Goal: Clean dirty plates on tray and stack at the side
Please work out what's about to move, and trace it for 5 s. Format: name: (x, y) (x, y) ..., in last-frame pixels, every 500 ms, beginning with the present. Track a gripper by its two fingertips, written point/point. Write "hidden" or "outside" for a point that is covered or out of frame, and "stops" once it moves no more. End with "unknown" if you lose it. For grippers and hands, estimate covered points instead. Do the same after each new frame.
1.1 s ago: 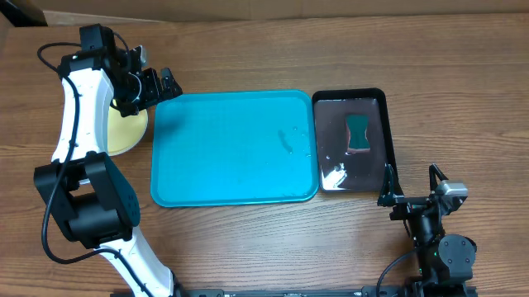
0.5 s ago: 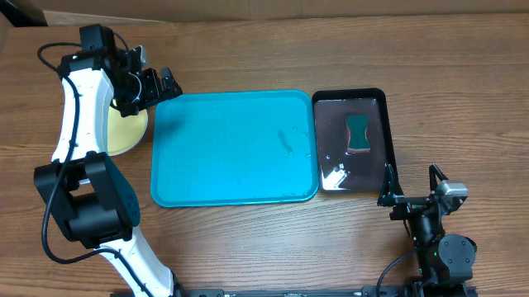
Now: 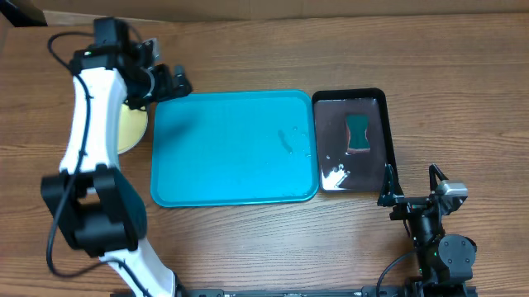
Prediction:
robot's left gripper: (159, 95)/(195, 86) (189, 68)/(237, 78) (170, 136)/(219, 148) (147, 134)/(202, 152) (132, 164)/(191, 179) (144, 159)/(195, 168) (146, 175)/(190, 173) stops

